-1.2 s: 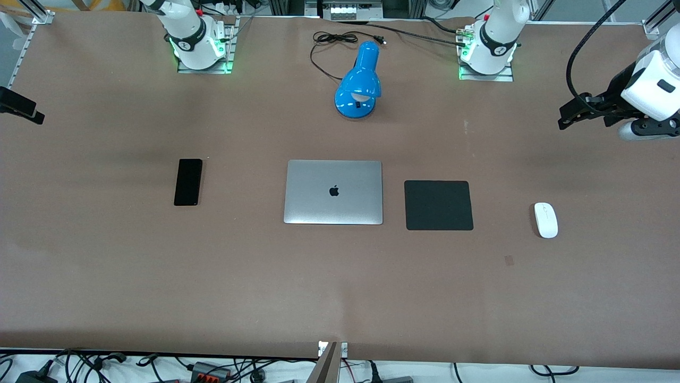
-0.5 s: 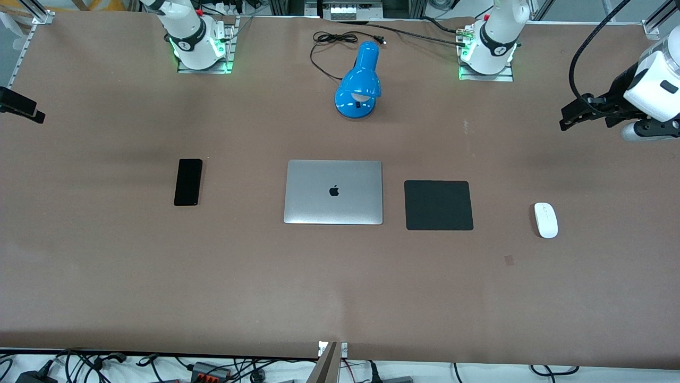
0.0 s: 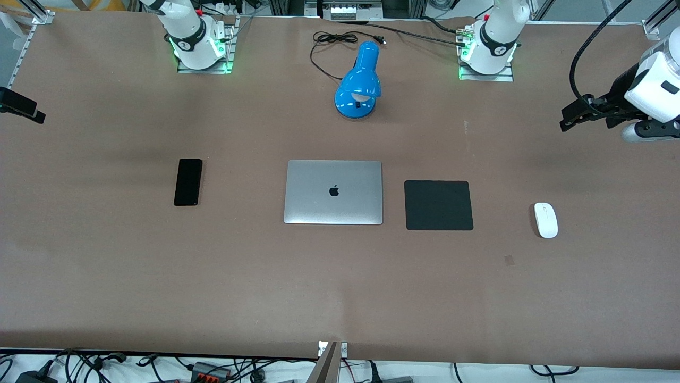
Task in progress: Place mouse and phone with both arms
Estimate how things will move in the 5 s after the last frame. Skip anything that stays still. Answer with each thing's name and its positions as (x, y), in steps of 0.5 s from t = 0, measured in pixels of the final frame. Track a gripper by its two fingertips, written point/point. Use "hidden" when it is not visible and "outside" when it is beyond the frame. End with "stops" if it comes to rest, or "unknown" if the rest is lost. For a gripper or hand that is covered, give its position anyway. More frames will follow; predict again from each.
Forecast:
white computer mouse: (545, 219) (545, 219) (545, 219) (545, 219) (545, 219) (545, 219) (545, 219) (534, 217) (522, 214) (492, 211) (444, 206)
robot's left gripper: (563, 127)/(605, 125) (562, 129)/(604, 126) (555, 130)/(595, 127) (540, 179)/(575, 176) (538, 209)/(568, 208) (536, 224)/(564, 224) (532, 226)/(559, 225) (540, 226)/(558, 226) (531, 226)/(550, 227) (470, 212)/(490, 216) (433, 212)/(451, 215)
robot's right gripper: (0, 115)/(42, 119) (16, 126)/(56, 130) (49, 149)/(84, 151) (79, 166)/(110, 169) (121, 177)/(152, 181) (141, 176)/(168, 183) (165, 171)/(193, 173) (167, 171)/(194, 171) (170, 173)/(196, 173) stops

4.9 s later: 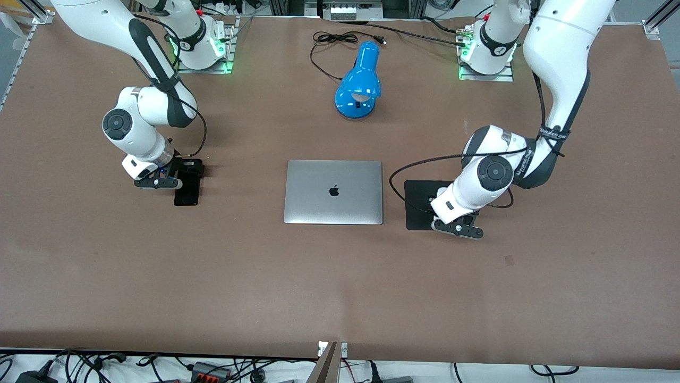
black phone: (188, 182) (187, 182) (191, 187) (227, 190) (256, 189) stops
robot's left gripper: (433, 211)/(452, 215) (426, 211)/(444, 213) (428, 212)/(446, 214) (424, 212)/(452, 212) (438, 212)/(469, 211) (469, 185)/(506, 181) (526, 161)/(566, 162) (571, 137)/(612, 136) (572, 133)/(613, 132) stops
robot's right gripper: (174, 175)/(199, 176) (175, 177)/(200, 178) (179, 182)/(200, 182) (220, 184)/(242, 186) (247, 183)/(268, 185) (252, 182)/(274, 183) (246, 185)/(272, 186) (221, 191)/(251, 195) (182, 198)/(214, 206) (129, 199)/(163, 208) (48, 182)/(86, 186)

